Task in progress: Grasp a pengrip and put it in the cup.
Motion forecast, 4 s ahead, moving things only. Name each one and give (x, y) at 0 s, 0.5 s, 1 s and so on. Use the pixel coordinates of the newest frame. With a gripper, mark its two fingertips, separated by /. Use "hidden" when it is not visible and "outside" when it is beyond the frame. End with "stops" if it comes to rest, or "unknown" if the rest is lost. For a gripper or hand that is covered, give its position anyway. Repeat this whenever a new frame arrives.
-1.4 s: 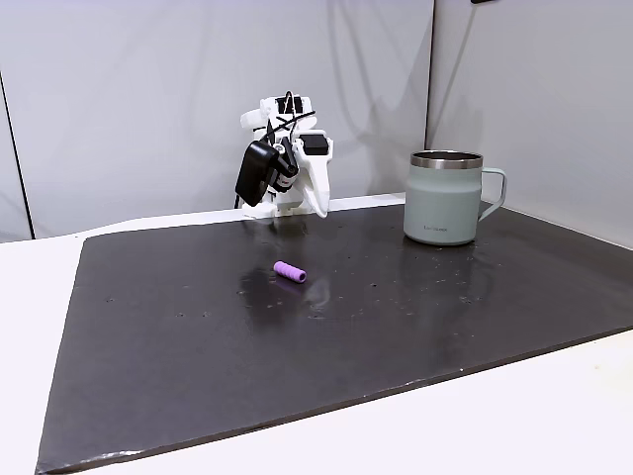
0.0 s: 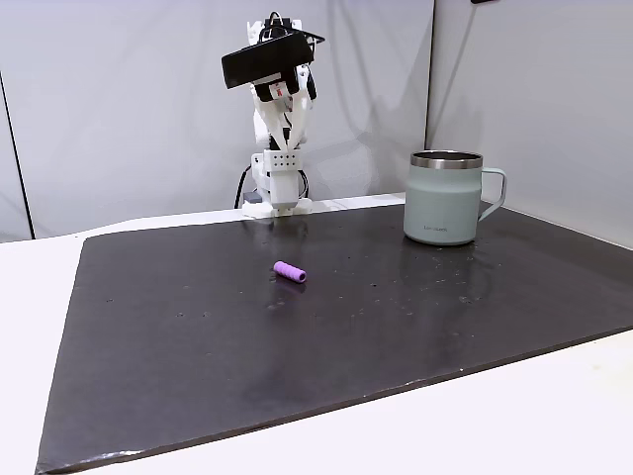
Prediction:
purple pen grip: (290, 271) (290, 271) (290, 271) (291, 271) (294, 271) (320, 223) (357, 169) (412, 143) (445, 127)
white robot gripper: (286, 151)/(290, 151) (285, 187)/(299, 186) (284, 223)/(307, 221) (284, 253)/(310, 250) (285, 275)/(303, 270) (313, 231)/(328, 226) (351, 177)/(365, 172) (407, 150)/(421, 145) (441, 135)/(454, 129)

